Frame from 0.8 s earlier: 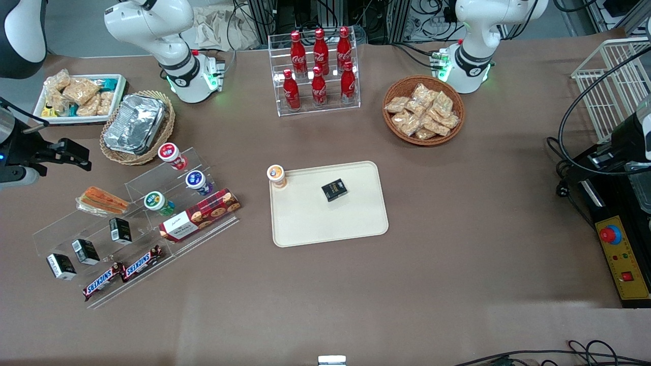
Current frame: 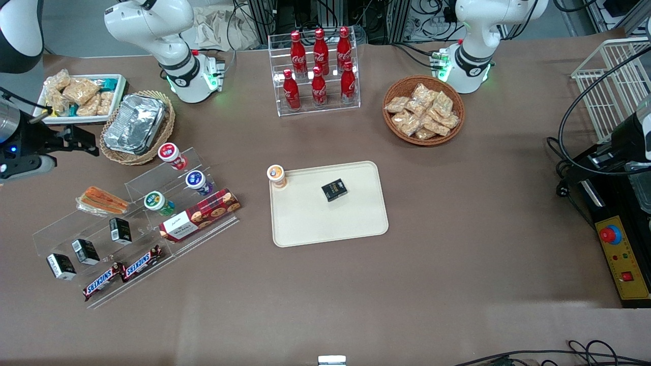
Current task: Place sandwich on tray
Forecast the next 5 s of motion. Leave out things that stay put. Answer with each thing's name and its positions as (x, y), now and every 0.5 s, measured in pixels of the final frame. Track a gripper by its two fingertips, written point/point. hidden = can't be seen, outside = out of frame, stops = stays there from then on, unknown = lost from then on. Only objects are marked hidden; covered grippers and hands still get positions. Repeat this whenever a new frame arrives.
wrapped sandwich: (102, 201) (102, 201) (102, 201) (102, 201) (101, 204) (109, 205) (133, 200) (182, 190) (262, 187) (314, 194) (326, 217)
gripper: (58, 162)/(96, 153) (41, 173)/(73, 148) (48, 203)/(69, 174) (70, 215)/(85, 186) (83, 216)/(96, 190) (91, 210)/(96, 199) (101, 206)/(103, 200) (172, 197)/(173, 190) (261, 192)/(261, 186) (319, 198)/(319, 193) (333, 221)/(332, 216)

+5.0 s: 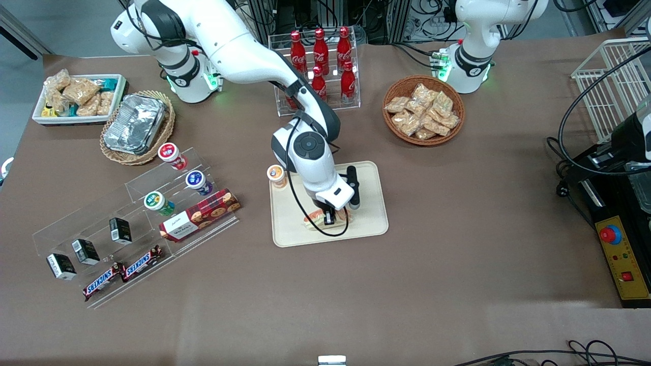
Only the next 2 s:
gripper: (333, 221)/(332, 216) (333, 223)/(332, 218) (336, 229)/(334, 207) (306, 231)/(309, 203) (179, 261)/(208, 237)

